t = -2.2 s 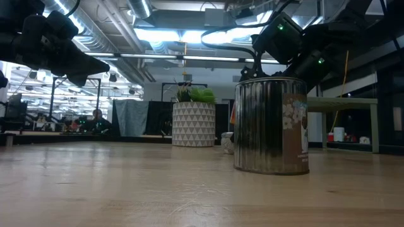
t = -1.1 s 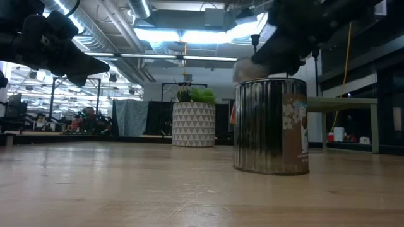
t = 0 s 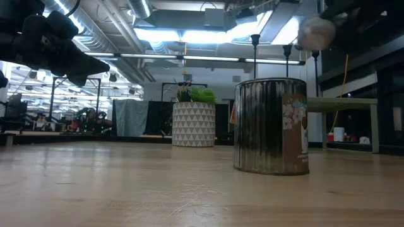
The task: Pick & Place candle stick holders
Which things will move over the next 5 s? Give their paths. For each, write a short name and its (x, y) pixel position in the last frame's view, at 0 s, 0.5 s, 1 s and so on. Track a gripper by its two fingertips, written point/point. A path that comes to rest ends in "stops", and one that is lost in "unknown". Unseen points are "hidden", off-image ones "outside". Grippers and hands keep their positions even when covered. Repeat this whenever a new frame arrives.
small white patterned candle holder: (316, 34) (323, 63) (331, 74) (332, 86) (330, 92) (327, 94) stops
robot's right gripper: (323, 15)/(318, 42) (325, 58)/(334, 70) (327, 71)/(345, 73) (326, 85)/(347, 85) (321, 91)/(342, 91) (320, 95)/(341, 94) (313, 88)/(340, 87) (299, 73)/(323, 80) (292, 56)/(313, 73) (304, 42)/(322, 72) (304, 44)/(317, 81)

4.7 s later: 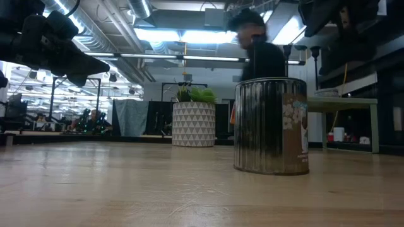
robot's right gripper: (308, 33)/(324, 71) (302, 49)/(313, 84) (291, 54)/(298, 81) (268, 53)/(280, 69) outside/(283, 16) outside outside outside outside outside outside

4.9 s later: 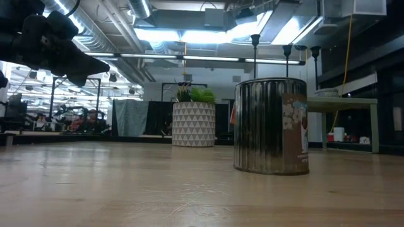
ribbed metal can with orange label: hidden hidden hidden hidden (403, 129) (373, 131) (363, 133) (351, 133) stops
robot's right gripper: outside outside outside outside outside (370, 107)/(369, 108) (364, 111)/(363, 110) (353, 96)/(351, 96) (351, 74)/(350, 75) (380, 39)/(377, 42) outside

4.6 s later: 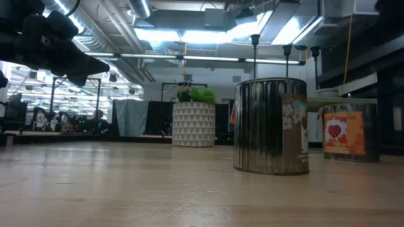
ribbed metal can with orange label: (350, 133) (350, 133) (350, 133) (350, 133) (351, 133) (360, 133) (364, 133) (355, 110) (344, 82) (324, 57) (322, 58)
robot's right gripper: (383, 22)/(380, 26) outside (361, 56)/(360, 61) (346, 82)/(351, 83) (356, 110)/(360, 108) (356, 109)/(357, 109) (355, 108)/(355, 108) (359, 90)/(359, 90) (342, 59)/(342, 59) (318, 32)/(318, 32) (316, 37)/(316, 37)

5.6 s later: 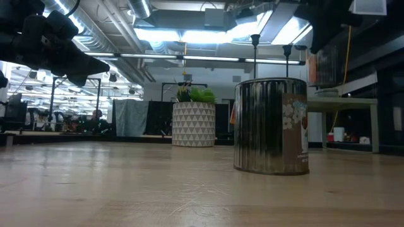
ribbed metal can with orange label: (324, 67) (319, 71) (319, 79) (319, 79) (318, 81) stops
robot's right gripper: (316, 51)/(316, 51) (310, 54)/(310, 54) (310, 64)/(310, 64) (309, 64)/(310, 64) (309, 67)/(310, 67) (308, 68)/(308, 68) (306, 68)/(308, 68) (297, 55)/(303, 55) (278, 33)/(283, 39) (281, 10)/(280, 21) (256, 41)/(248, 48)

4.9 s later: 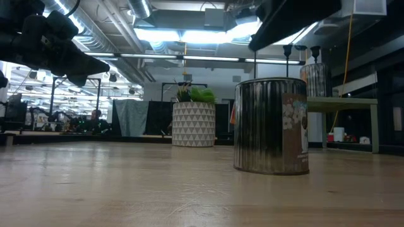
ribbed metal can with brown floral label: (271, 126) (271, 126) (263, 127) (263, 127) (264, 127) (264, 127) (264, 127) (266, 128) (269, 128) (273, 112) (276, 72)
robot's right gripper: (261, 37)/(253, 43) (290, 36)/(276, 50) (306, 92)/(292, 99) (268, 63)/(255, 72) (262, 76)/(252, 81) (262, 48)/(253, 56) (273, 82)/(266, 87) (275, 90)/(269, 93) (269, 93)/(269, 94) (271, 71)/(271, 71) (267, 21)/(267, 21)

